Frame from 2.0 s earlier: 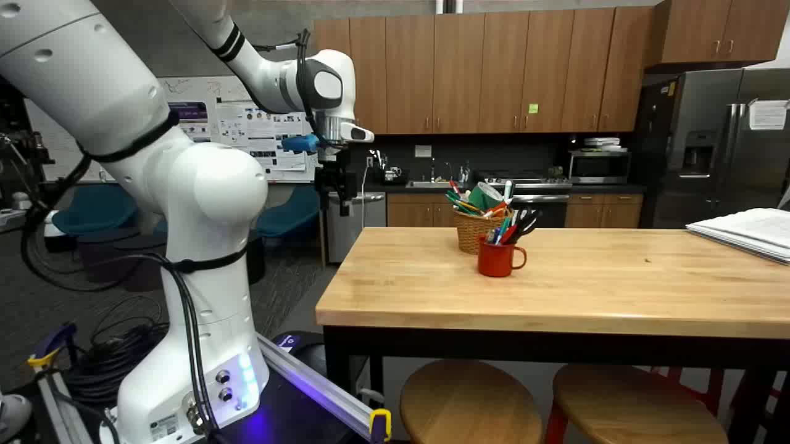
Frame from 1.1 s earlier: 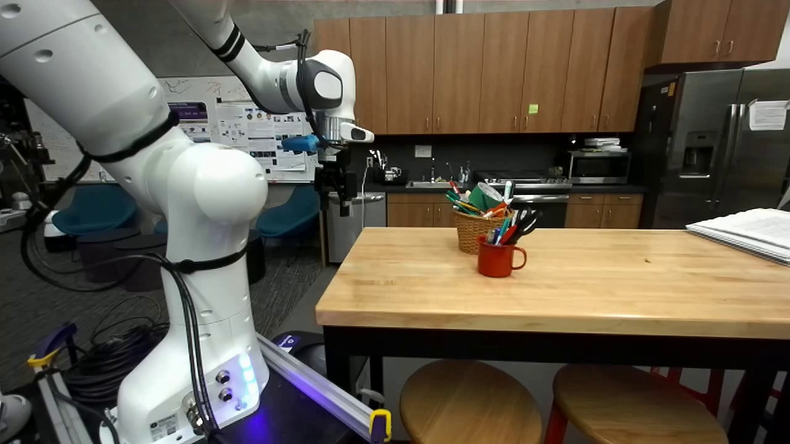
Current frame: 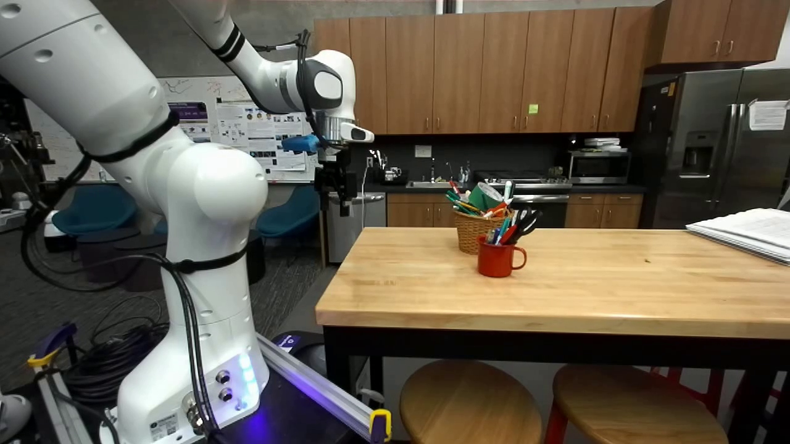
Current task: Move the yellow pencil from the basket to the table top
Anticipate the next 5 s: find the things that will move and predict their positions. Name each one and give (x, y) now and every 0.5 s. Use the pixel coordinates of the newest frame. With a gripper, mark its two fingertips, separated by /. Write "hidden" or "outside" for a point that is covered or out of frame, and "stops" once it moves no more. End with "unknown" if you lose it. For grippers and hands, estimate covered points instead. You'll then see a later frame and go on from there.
gripper: (344, 218)/(325, 212) (344, 218)/(325, 212) (344, 218)/(325, 212) (344, 218)/(326, 212) (353, 213)/(334, 208) (374, 205)/(353, 201) (405, 198)/(379, 196) (423, 192)/(396, 190) (423, 192)/(396, 190) (423, 192)/(396, 190) (432, 189)/(405, 187)

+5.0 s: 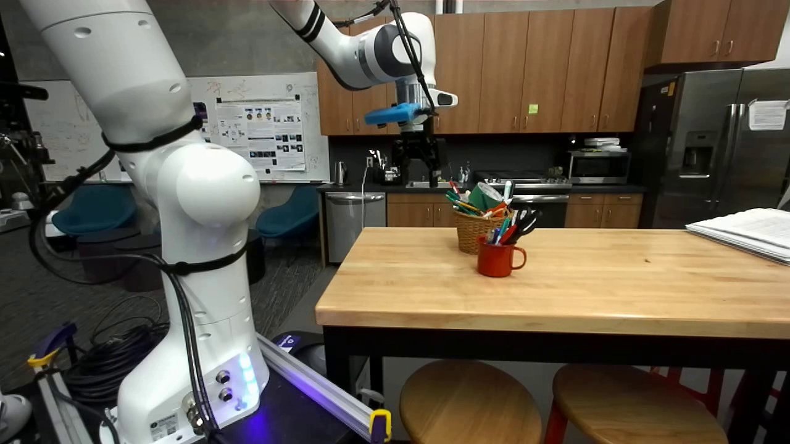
yellow pencil: (464, 205) (464, 205) (464, 205) (464, 205) (464, 205) (464, 205) (471, 208) (472, 206) (468, 200) (462, 192) (450, 189)
gripper: (432, 189)/(405, 187) (454, 188)/(427, 185) (458, 196)/(432, 194) (459, 200)/(433, 197) (464, 203)/(439, 200) (468, 206)/(446, 204) (464, 210)/(455, 209) (461, 210)/(458, 210) (455, 199)/(452, 199) (446, 186)/(443, 186) (434, 180)/(431, 180)

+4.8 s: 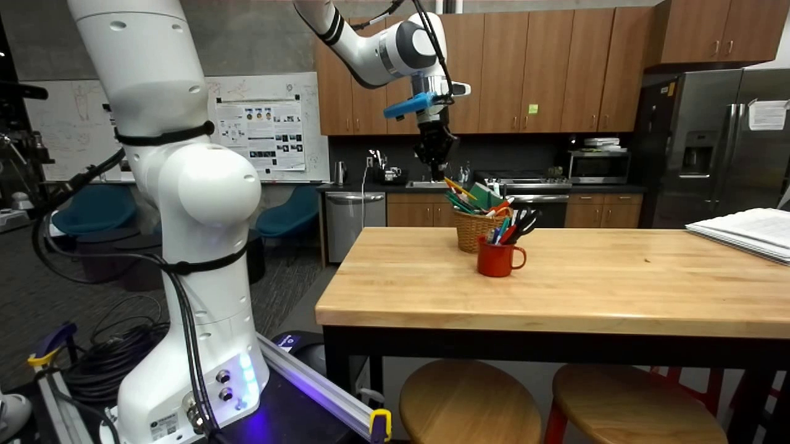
yellow pencil: (458, 187) (438, 190) (417, 193) (406, 204) (396, 216) (387, 227) (394, 232) (400, 236) (404, 241) stops
gripper: (440, 182)/(437, 182) (422, 180)/(419, 180) (406, 188)/(402, 188) (396, 205)/(392, 205) (388, 217)/(385, 217) (387, 227)/(384, 227) (392, 228)/(388, 228) (399, 233)/(396, 233) (406, 241)/(403, 241) (406, 247)/(401, 246) (417, 249)/(396, 246)

